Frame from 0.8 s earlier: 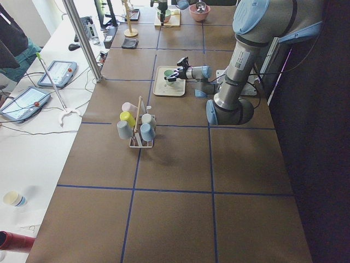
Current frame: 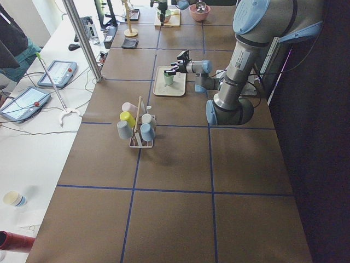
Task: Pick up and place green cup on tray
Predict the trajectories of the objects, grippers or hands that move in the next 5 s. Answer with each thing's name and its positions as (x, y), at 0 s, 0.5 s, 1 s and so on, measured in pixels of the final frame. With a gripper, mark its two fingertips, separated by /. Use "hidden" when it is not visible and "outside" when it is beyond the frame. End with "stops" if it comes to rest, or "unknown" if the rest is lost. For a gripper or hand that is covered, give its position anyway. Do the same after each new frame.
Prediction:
robot's left gripper: (165, 71)/(171, 65) (160, 65)/(167, 59) (149, 63)/(157, 58) (135, 68)/(144, 63) (126, 89)/(136, 80) (125, 129)/(134, 116) (126, 164)/(135, 148) (141, 185)/(149, 166) (154, 196)/(159, 176) stops
robot's right gripper: (163, 26)/(164, 21) (163, 26)/(164, 21) (163, 25)/(164, 20) (163, 24)/(164, 19) (162, 22)/(163, 17) (163, 19)/(164, 14) (165, 9)/(165, 5) (168, 1)/outside (169, 1)/outside (171, 2)/outside (172, 1)/outside

